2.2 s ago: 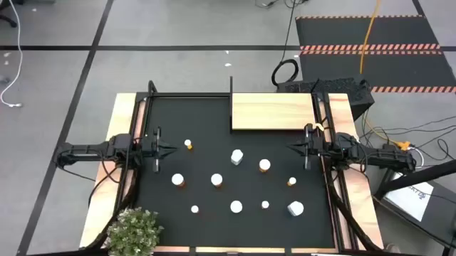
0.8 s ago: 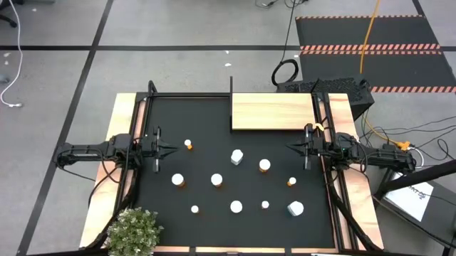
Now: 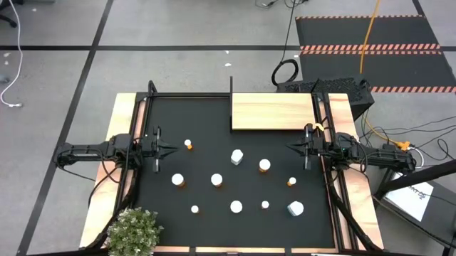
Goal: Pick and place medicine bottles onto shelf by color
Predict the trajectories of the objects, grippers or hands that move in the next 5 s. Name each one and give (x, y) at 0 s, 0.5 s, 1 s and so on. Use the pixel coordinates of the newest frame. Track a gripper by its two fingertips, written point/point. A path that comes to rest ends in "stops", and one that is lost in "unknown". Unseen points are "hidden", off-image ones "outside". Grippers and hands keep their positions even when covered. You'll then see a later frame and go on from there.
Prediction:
left gripper: (178, 148)/(178, 149) (178, 148)/(178, 149) (179, 148)/(179, 149) (179, 148)/(179, 149) (179, 148)/(179, 149) (179, 148)/(179, 149) (180, 148)/(180, 149) (171, 141)/(171, 142) (163, 134)/(163, 136) (162, 130)/(162, 132) (173, 131)/(173, 132)

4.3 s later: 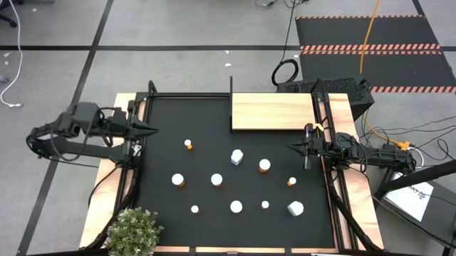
left gripper: (158, 130)/(158, 132) (169, 130)/(169, 132) (179, 131)/(179, 132) (188, 134)/(188, 135) (191, 137)/(191, 139) (191, 138)/(191, 139) (192, 139)/(192, 141) (192, 137)/(192, 142) (194, 133)/(193, 146) (192, 134)/(191, 149) (189, 136)/(188, 151)
right gripper: (286, 145)/(286, 146) (285, 145)/(285, 146) (285, 144)/(285, 146) (285, 141)/(285, 143) (281, 138)/(281, 139) (278, 140)/(278, 141) (273, 147)/(273, 148) (269, 153)/(269, 155) stops

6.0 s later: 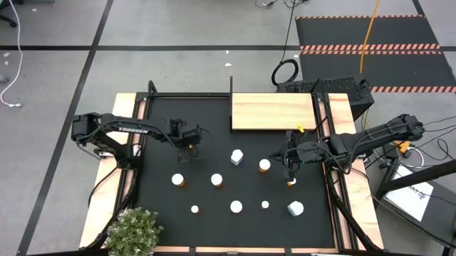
small orange medicine bottle with white cap: (189, 144) hidden hidden (205, 132) (220, 138) (239, 154) (240, 156) (242, 156) (245, 156) (255, 151) (265, 146)
left gripper: (189, 139)/(187, 149) (189, 141)/(188, 146) (192, 136)/(191, 142) (204, 129)/(203, 134) (217, 134)/(217, 141) (237, 151)/(236, 157) (238, 152)/(237, 158) (236, 150)/(234, 161) (231, 142)/(227, 164) (240, 140)/(236, 162) (252, 141)/(249, 159)
right gripper: (269, 156)/(269, 157) (269, 156)/(269, 157) (269, 156)/(269, 157) (266, 151)/(266, 153) (254, 152)/(254, 154) (244, 149)/(242, 160) (242, 151)/(241, 160) (243, 152)/(241, 160) (245, 152)/(244, 159) (253, 149)/(252, 156) (261, 147)/(259, 153)

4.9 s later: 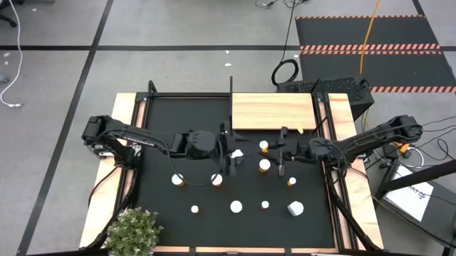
left gripper: (250, 140)/(247, 159) (261, 142)/(259, 157) (266, 144)/(265, 159) (266, 144)/(265, 159) (266, 144)/(265, 159) (266, 144)/(265, 158) (266, 143)/(265, 157) stops

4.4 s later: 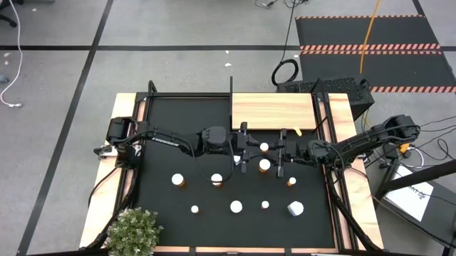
left gripper: (266, 145)/(265, 154) (266, 146)/(265, 154) (265, 146)/(264, 154) (263, 146)/(263, 154) (262, 145)/(261, 153) (261, 143)/(261, 151) (261, 141)/(260, 148) stops
right gripper: (260, 148)/(258, 154) (260, 145)/(259, 155) (268, 140)/(264, 150) (276, 134)/(269, 146) (281, 131)/(272, 143) (270, 133)/(265, 145) (260, 135)/(257, 147) (256, 135)/(254, 148) (255, 135)/(253, 147) (256, 137)/(255, 146) (256, 139)/(256, 145)

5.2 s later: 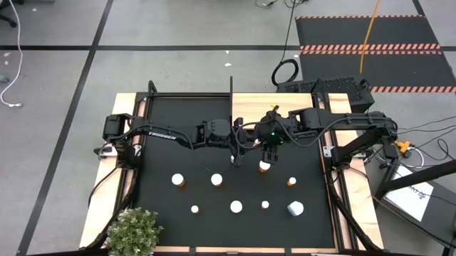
small orange medicine bottle with white cap: (257, 143) (257, 142) (266, 137) hidden hidden hidden hidden hidden (279, 90) (279, 90) hidden
left gripper: (259, 140)/(258, 147) (259, 139)/(258, 149) (257, 131)/(257, 150) (244, 131)/(242, 152) (241, 135)/(242, 154) stops
right gripper: (256, 139)/(256, 145) (258, 138)/(257, 144) (266, 132)/(267, 139) (275, 98)/(274, 104) (288, 80)/(284, 85) (288, 79)/(284, 83) (287, 80)/(283, 84) (285, 81)/(281, 85) (283, 84)/(278, 89) stops

